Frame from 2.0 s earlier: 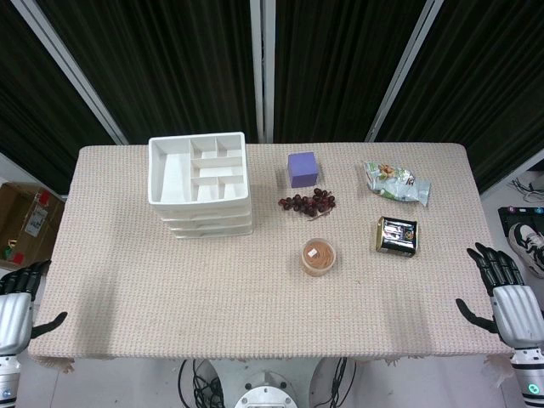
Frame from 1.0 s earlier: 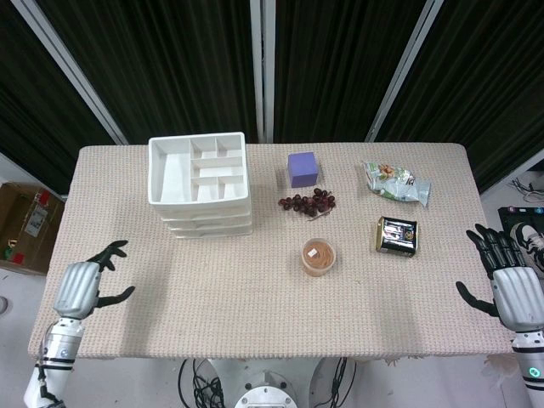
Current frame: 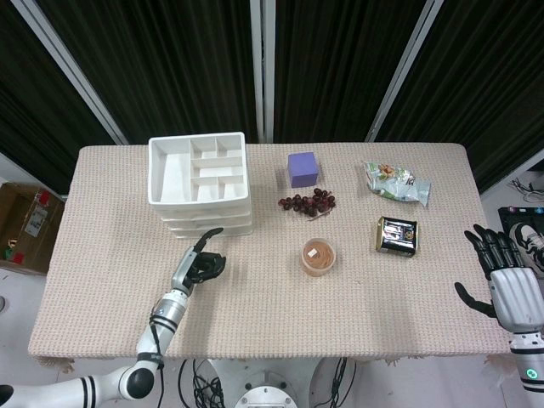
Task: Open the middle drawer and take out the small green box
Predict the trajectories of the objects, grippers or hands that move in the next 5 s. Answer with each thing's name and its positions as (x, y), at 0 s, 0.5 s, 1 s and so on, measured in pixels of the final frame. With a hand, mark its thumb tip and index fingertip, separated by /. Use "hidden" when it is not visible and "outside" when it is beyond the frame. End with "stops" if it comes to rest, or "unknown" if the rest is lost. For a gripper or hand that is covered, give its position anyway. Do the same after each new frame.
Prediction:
clear plastic middle drawer: (206, 202) (206, 202) (206, 202) (206, 204) (206, 210) (206, 212) (206, 212) (206, 214) (207, 223) (209, 240) (207, 241)
small green box: hidden hidden hidden hidden (196, 224) (196, 224) (196, 224) (197, 226) (198, 236) (198, 253) (196, 254)
left robot hand: (224, 258)/(222, 229) (221, 249)/(219, 225) (219, 240)/(219, 223) (218, 239)/(220, 225) (216, 248)/(218, 232) (205, 261)/(208, 241) (198, 259)/(200, 232) (199, 255)/(201, 227) (201, 265)/(205, 242) (201, 283)/(207, 263) (194, 285)/(203, 254)
right robot hand: (456, 284)/(466, 232) (457, 285)/(468, 233) (459, 286)/(469, 233) (459, 287)/(469, 235) (458, 288)/(467, 236) (458, 288)/(468, 236) (462, 289)/(474, 238) (465, 290)/(477, 238) (464, 290)/(476, 239) (463, 292)/(475, 241) (473, 289)/(485, 237)

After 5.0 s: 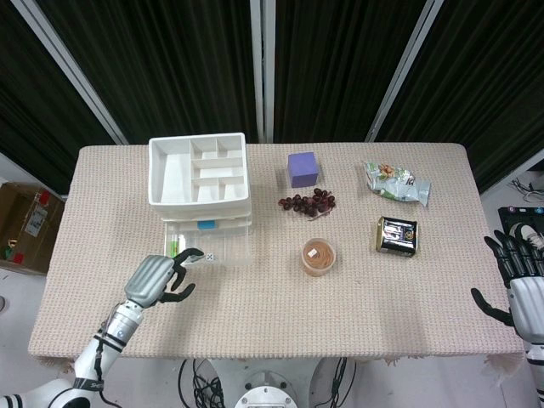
left robot hand: (194, 285)/(203, 254) (184, 253)/(193, 229) (195, 253)/(210, 232) (194, 253)/(212, 234) (194, 249)/(212, 229) (197, 254)/(217, 234) (205, 254)/(223, 238) (207, 253)/(223, 238) (214, 254)/(227, 241) (237, 279)/(252, 267) (258, 298)/(275, 281)
right robot hand: (473, 289)/(485, 237) (479, 288)/(490, 235) (476, 293)/(489, 240) (476, 295)/(489, 243) (479, 295)/(491, 243) (479, 296)/(493, 243) (482, 296)/(496, 244) (482, 295)/(497, 243) (484, 296)/(498, 244) (483, 298)/(497, 247) (488, 300)/(505, 249)

